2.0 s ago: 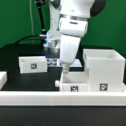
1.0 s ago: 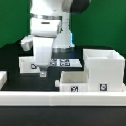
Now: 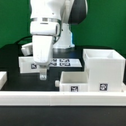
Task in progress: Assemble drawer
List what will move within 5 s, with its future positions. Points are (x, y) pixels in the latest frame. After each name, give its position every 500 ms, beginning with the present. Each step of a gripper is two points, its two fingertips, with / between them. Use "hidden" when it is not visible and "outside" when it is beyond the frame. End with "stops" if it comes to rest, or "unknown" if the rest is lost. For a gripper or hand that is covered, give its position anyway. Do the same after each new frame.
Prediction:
white drawer cabinet: (104, 72) (104, 72) (105, 72) (106, 72) (106, 72) (107, 72) (108, 71) (106, 72) stops
white drawer with knob: (74, 83) (74, 83) (77, 84) (84, 84) (93, 84) (95, 83) (98, 83) (98, 84) stops
gripper: (43, 78)/(45, 75) (53, 84)/(54, 80) (60, 88)/(60, 83) (67, 89)/(65, 83) (74, 89)/(71, 83) (80, 89)/(76, 82) (81, 86)/(78, 78) (80, 84)/(76, 76) (59, 83)/(58, 76) (42, 67)/(46, 66) (38, 61)/(43, 61)

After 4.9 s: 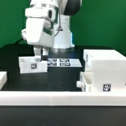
gripper: (38, 61)/(43, 60) (36, 61)/(44, 61) (30, 58)/(47, 59) (31, 58)/(49, 59) (41, 60)/(58, 58) (41, 60)/(58, 58) (36, 57)/(53, 56) (34, 58)/(51, 56) (35, 59)/(50, 58) (35, 64)/(50, 63) (39, 65)/(50, 64)

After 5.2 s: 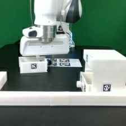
white drawer with knob: (33, 65) (36, 63) (41, 61) (44, 62) (48, 65) (54, 67) (60, 68) (65, 69) (69, 70) (73, 71) (75, 71)
gripper: (41, 65)/(48, 64) (45, 64)/(46, 64) (52, 61)/(53, 61) (53, 62)/(54, 62) (53, 62)/(54, 62) (53, 64)/(54, 63) (54, 64)/(54, 64) (58, 65)/(58, 65) (60, 67)/(60, 66) (64, 68)/(64, 67) (66, 68)/(66, 68)

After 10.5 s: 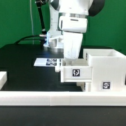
white drawer with knob: (76, 70) (76, 70) (76, 70) (76, 71) (77, 71) (78, 71) (81, 71) stops
gripper: (68, 68)/(67, 68) (66, 68)/(66, 68) (66, 68)/(66, 68) (66, 68)/(66, 68) (69, 68)/(69, 68) (69, 68)/(69, 68) (72, 68)/(72, 68) (72, 67)/(72, 65) (66, 55)/(67, 51) (52, 51)/(53, 47) (39, 62)/(40, 56)

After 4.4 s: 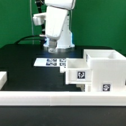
white drawer with knob: (81, 71) (81, 71) (81, 71) (81, 71) (81, 71) (81, 71) (82, 71) (85, 71) (89, 71) (90, 72) (92, 72)
gripper: (52, 51)/(53, 47) (42, 61)/(43, 55) (35, 63)/(37, 57) (40, 70)/(40, 63) (51, 74)/(52, 67) (56, 76)/(56, 69) (66, 77)/(65, 69) (65, 77)/(65, 69) (71, 80)/(69, 71) (70, 82)/(67, 73) (74, 85)/(69, 75)

